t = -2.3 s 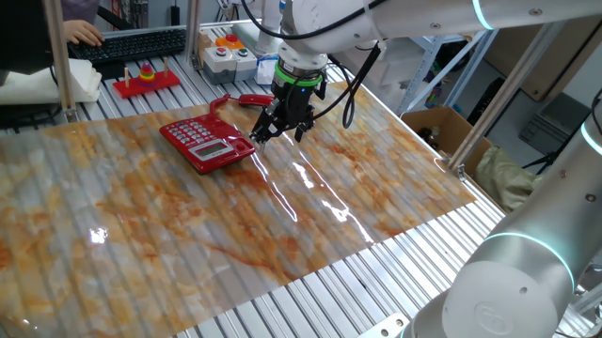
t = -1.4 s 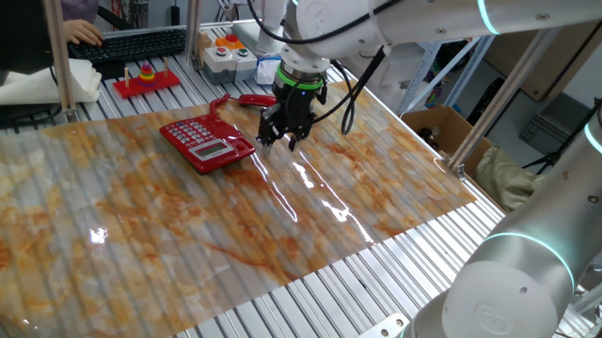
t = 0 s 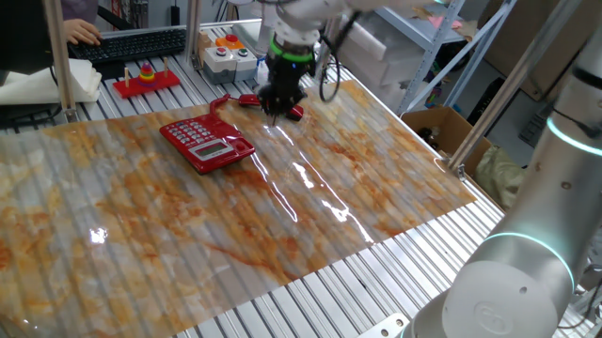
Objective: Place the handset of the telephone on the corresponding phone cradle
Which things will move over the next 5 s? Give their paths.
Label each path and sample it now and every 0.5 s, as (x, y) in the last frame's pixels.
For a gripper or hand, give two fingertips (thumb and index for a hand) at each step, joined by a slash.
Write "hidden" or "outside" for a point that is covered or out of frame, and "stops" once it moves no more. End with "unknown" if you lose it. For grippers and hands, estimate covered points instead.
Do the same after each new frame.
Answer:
human hand: (77, 42)/(98, 43) (78, 42)/(98, 44) (86, 37)/(105, 38) (99, 30)/(116, 27) (113, 22)/(127, 17) (99, 33)/(113, 27) (95, 36)/(108, 30) (94, 36)/(105, 31) stops
gripper: (271, 125)/(271, 125) (273, 107)/(273, 107) stops

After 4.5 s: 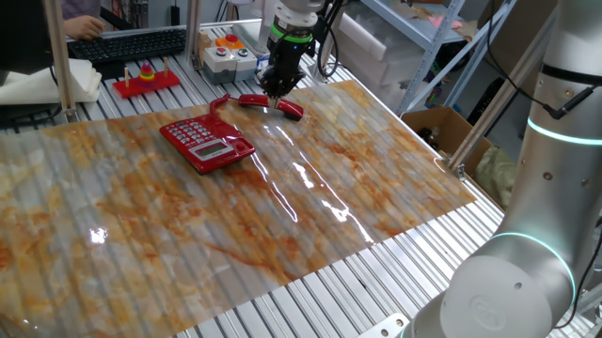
red telephone handset: (272, 105) (272, 105) (272, 105) (272, 105) (272, 105) (272, 105) (272, 105) (272, 105) (272, 105) (272, 105) (270, 118)
human hand: (93, 37)/(103, 31) (93, 37)/(103, 31) (93, 37)/(103, 31) (93, 37)/(103, 31) (93, 37)/(103, 31) (93, 37)/(103, 31) (93, 37)/(103, 31) (93, 37)/(103, 31) (139, 29)/(154, 24) (223, 91)/(236, 86) (237, 110)/(251, 106)

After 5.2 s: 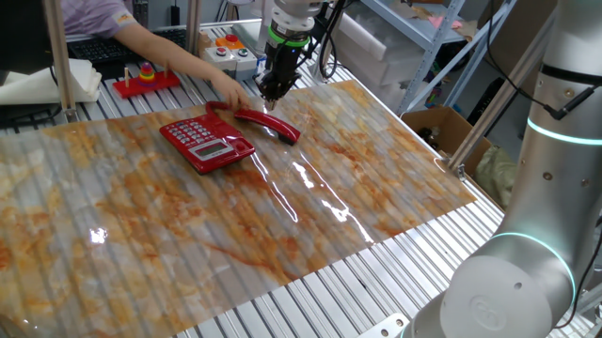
red telephone handset: (269, 125) (279, 131) stops
human hand: (235, 111)/(249, 108) (226, 97)/(237, 93) (137, 23)/(150, 19) (72, 33)/(84, 24) (70, 35)/(78, 29) stops

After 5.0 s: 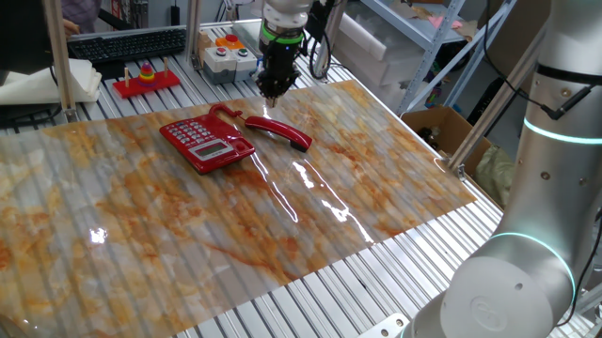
gripper: (272, 106)/(272, 106) (271, 98)/(271, 98) (273, 91)/(273, 91) stops

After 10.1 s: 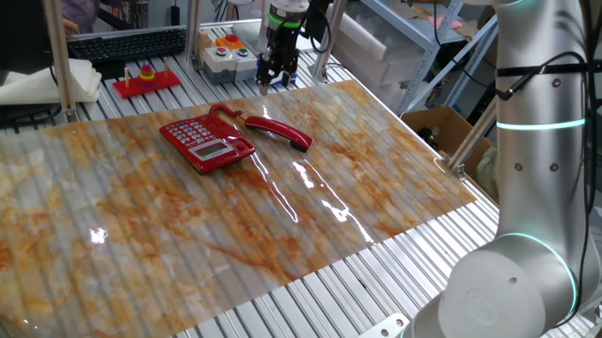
gripper: (264, 95)/(283, 87) (261, 99)/(281, 90) (260, 105)/(280, 95) (258, 114)/(278, 104) (258, 123)/(277, 113) (258, 128)/(277, 118) (258, 130)/(277, 121) (259, 131)/(275, 123) stops

